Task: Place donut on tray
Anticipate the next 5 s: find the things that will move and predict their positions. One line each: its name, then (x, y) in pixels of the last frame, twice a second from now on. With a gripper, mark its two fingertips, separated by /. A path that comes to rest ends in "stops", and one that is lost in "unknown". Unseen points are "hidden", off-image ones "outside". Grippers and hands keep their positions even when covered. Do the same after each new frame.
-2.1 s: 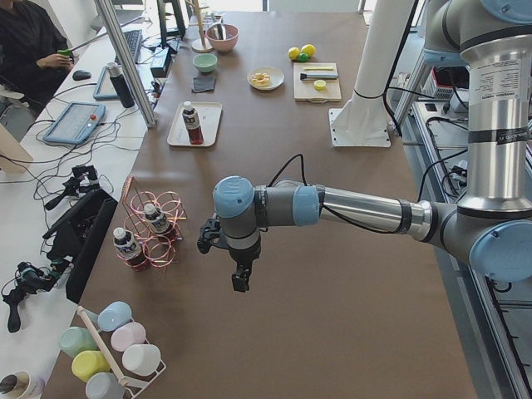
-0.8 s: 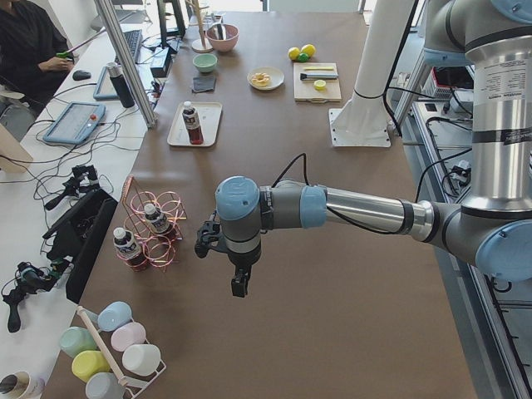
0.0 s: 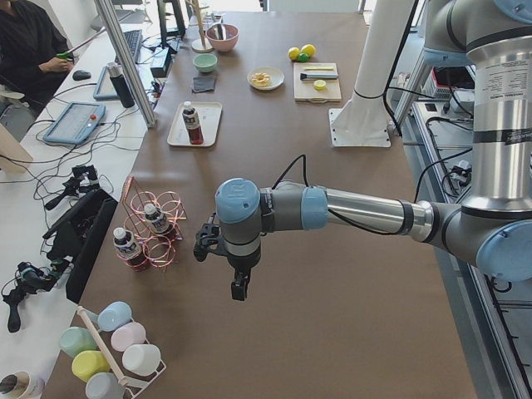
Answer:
right gripper: outside outside outside outside outside outside outside outside (263, 21)/(263, 17) (263, 36)/(263, 32) (263, 52)/(263, 48)

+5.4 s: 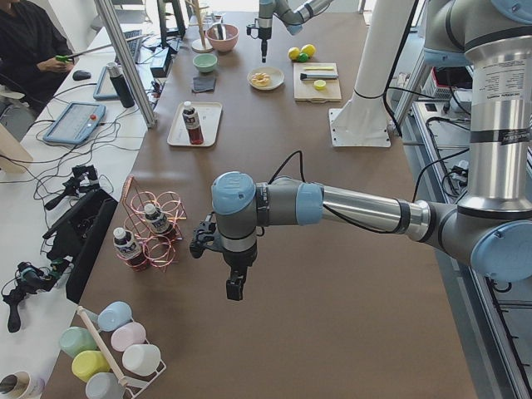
cream round plate: (266, 78) (266, 78) (266, 78) (267, 78) (264, 76) (254, 65) (237, 65) (213, 81) (200, 101) (193, 113) (194, 116)
golden twisted donut: (260, 79) (260, 79) (261, 79) (261, 79) (259, 77) (249, 67) (232, 66) (208, 82) (195, 102) (187, 115) (187, 117)
right gripper: (263, 63)/(263, 59) (266, 71)/(266, 66) (267, 71)/(267, 67) (267, 71)/(267, 68) (266, 68)/(266, 67) (257, 58)/(258, 57) (242, 58)/(243, 56) (221, 73)/(222, 71) (209, 91)/(211, 89) (202, 103)/(205, 101) (201, 102)/(206, 99)

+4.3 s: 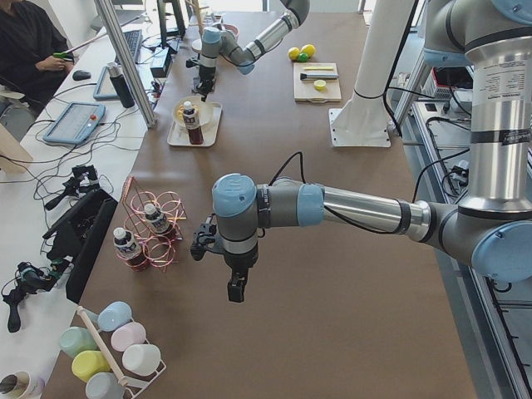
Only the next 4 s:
left gripper: (235, 302)/(238, 298) (234, 301)/(236, 297) (233, 301)/(236, 296) (234, 300)/(236, 295) (234, 298)/(237, 293) (233, 294)/(235, 290) (231, 290)/(234, 286) (229, 287)/(232, 283) (227, 287)/(230, 282)
right gripper: (203, 101)/(205, 100) (202, 105)/(205, 102) (198, 98)/(208, 94) (212, 77)/(221, 72) (229, 54)/(236, 47) outside outside outside outside

